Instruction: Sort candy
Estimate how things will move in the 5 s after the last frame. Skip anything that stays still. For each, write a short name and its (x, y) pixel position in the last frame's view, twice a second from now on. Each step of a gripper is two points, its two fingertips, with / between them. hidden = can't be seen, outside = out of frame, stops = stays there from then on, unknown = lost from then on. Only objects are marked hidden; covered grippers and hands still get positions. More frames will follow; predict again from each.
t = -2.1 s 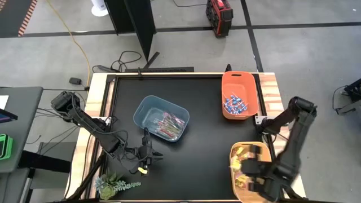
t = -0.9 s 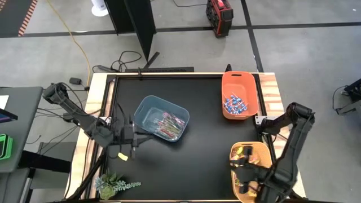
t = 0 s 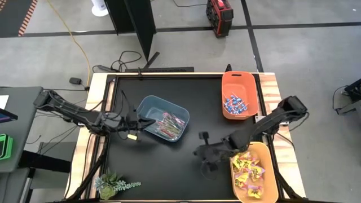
yellow bin of wrapped candy: (254, 173) (254, 173) (254, 173) (252, 173) (231, 161) (210, 141) stops
robot's left gripper: (156, 121)/(156, 121) (155, 123)/(155, 123) (155, 123)/(155, 123) (155, 125)/(155, 126) (155, 126)/(155, 126) (155, 126)/(155, 126) (157, 130)/(157, 130) (160, 148)/(160, 148) (152, 149)/(152, 149) (146, 136)/(146, 136) (146, 128)/(146, 128)
robot's right gripper: (193, 155)/(193, 155) (234, 156)/(234, 156) (251, 157)/(251, 157) (240, 162)/(240, 162) (218, 151)/(218, 151) (200, 133)/(200, 132) (201, 131)/(201, 131) (196, 112)/(196, 111) (186, 104)/(186, 104) (179, 111)/(180, 111) (177, 121)/(177, 121)

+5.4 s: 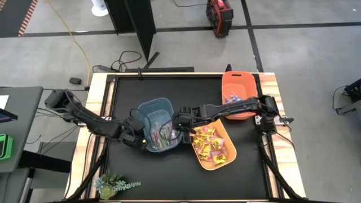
blue bin of stick candy: (160, 125) (161, 129) (161, 129) (161, 129) (161, 129) (161, 129) (158, 129) (151, 130) (151, 130) (155, 129) (155, 129)
yellow bin of wrapped candy: (210, 141) (210, 141) (210, 141) (210, 141) (210, 141) (206, 139) (197, 136) (190, 135) (190, 135) (193, 135) (192, 134)
robot's left gripper: (146, 131)/(146, 131) (146, 134)/(146, 134) (145, 136)/(145, 136) (146, 136)/(146, 136) (146, 136)/(146, 136) (147, 137)/(147, 137) (145, 143)/(145, 143) (132, 136)/(132, 136) (130, 123)/(130, 123) (139, 117)/(139, 117) (138, 119)/(138, 119)
robot's right gripper: (179, 128)/(179, 128) (181, 137)/(181, 137) (191, 127)/(191, 127) (222, 106)/(222, 106) (234, 132)/(234, 132) (230, 151)/(230, 151) (214, 147)/(214, 147) (207, 148)/(207, 148) (209, 146)/(209, 146) (214, 145)/(214, 145) (213, 149)/(213, 149)

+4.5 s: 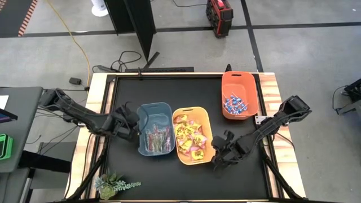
yellow bin of wrapped candy: (193, 135) (192, 134) (191, 132) (190, 132) (188, 129) stops
orange bin of lollipops: (240, 95) (240, 95) (240, 95) (240, 95) (240, 95) (240, 95) (240, 95) (240, 95) (237, 100) (235, 104) (228, 116)
robot's left gripper: (139, 117)/(139, 117) (138, 119)/(138, 119) (138, 121)/(138, 121) (138, 125)/(138, 125) (137, 131)/(137, 131) stops
robot's right gripper: (214, 145)/(214, 145) (213, 149)/(213, 149) (208, 165)/(208, 165) (199, 162)/(199, 162) (200, 159)/(200, 159) (222, 143)/(222, 143) (235, 124)/(236, 116) (236, 120)/(238, 112) (235, 119)/(235, 116) (231, 126)/(231, 126) (227, 141)/(227, 141)

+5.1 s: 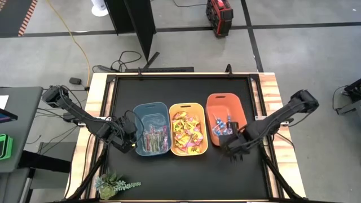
blue bin of stick candy: (152, 129) (153, 129) (153, 129) (153, 129) (153, 129) (154, 128) (159, 128) stops
robot's left gripper: (138, 132)/(138, 132) (138, 133)/(138, 133) (138, 133)/(138, 133) (138, 133)/(138, 133) (135, 131)/(135, 131) (133, 118)/(133, 118) (141, 116)/(141, 116) (141, 119)/(141, 119) (149, 135)/(149, 135) (148, 135)/(148, 135) (144, 133)/(144, 133)
robot's right gripper: (227, 143)/(227, 143) (222, 150)/(222, 148) (221, 154)/(220, 149) (222, 154)/(221, 145) (229, 139)/(231, 132) (239, 129)/(240, 128) (239, 130)/(239, 130) (232, 138)/(232, 138) (231, 153)/(231, 153) (214, 151)/(214, 151) (224, 134)/(224, 134)

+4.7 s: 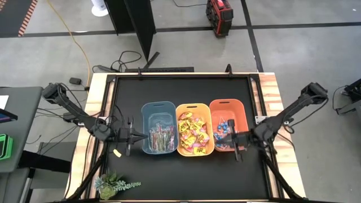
robot's left gripper: (148, 137)/(148, 137) (142, 133)/(142, 133) (142, 136)/(142, 136) (143, 134)/(143, 134) (142, 132)/(142, 132) (140, 130)/(140, 130) (140, 130)/(140, 131) (140, 126)/(140, 128) stops
robot's right gripper: (214, 144)/(214, 144) (230, 131)/(230, 131) (230, 132)/(230, 132) (230, 133)/(230, 133) (231, 136)/(231, 136) stops

